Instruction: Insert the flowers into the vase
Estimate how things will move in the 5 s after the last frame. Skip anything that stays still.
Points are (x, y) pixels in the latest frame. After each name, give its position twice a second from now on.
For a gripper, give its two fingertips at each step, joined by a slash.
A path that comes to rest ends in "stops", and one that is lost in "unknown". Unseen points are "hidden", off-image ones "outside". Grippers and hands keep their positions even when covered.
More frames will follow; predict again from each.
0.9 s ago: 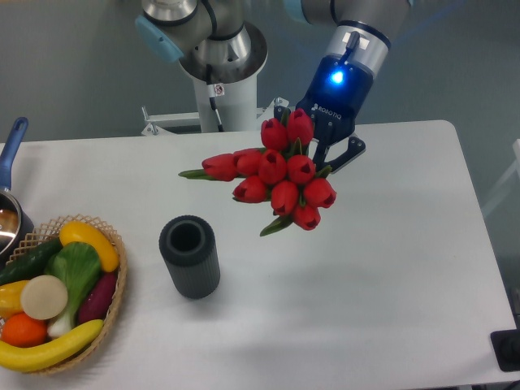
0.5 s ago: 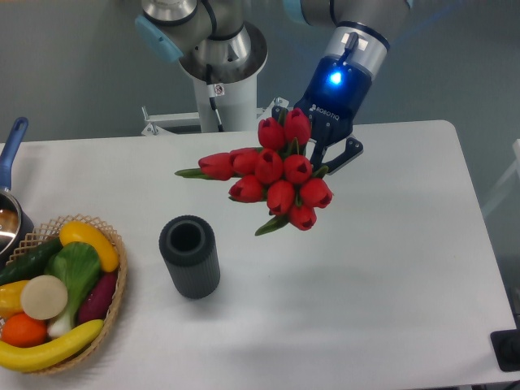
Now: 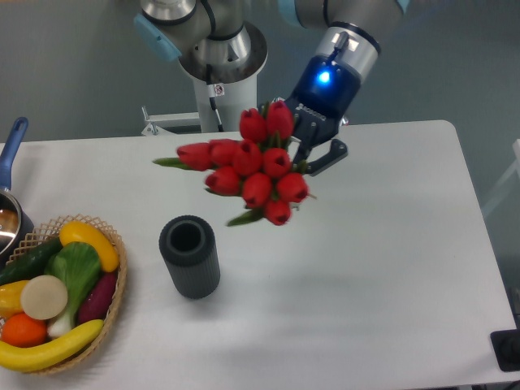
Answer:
red tulip bouquet: (253, 167) (184, 149) (151, 162) (134, 174) (141, 189) (149, 208) (155, 218) (161, 221) (166, 225) (176, 225) (182, 226)
gripper: (283, 194)/(264, 183) (216, 188)/(200, 174) (165, 208)/(152, 192) (158, 211)/(145, 194) (160, 219)/(148, 202) (166, 233)/(154, 216) (169, 242)/(158, 225) (173, 244)/(162, 228) (176, 245)/(165, 229) (180, 251)/(168, 233) (191, 257)/(166, 221)

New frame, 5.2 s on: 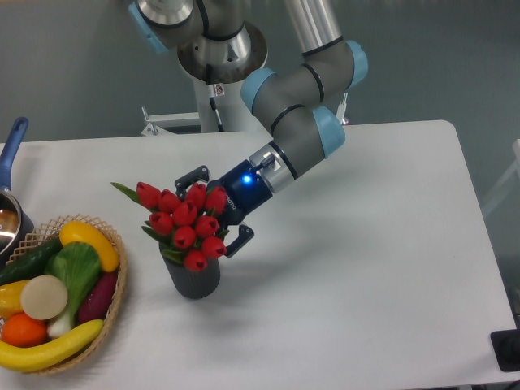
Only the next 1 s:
gripper: (194, 257)/(166, 217) (204, 252)/(175, 213) (238, 242)/(205, 209)

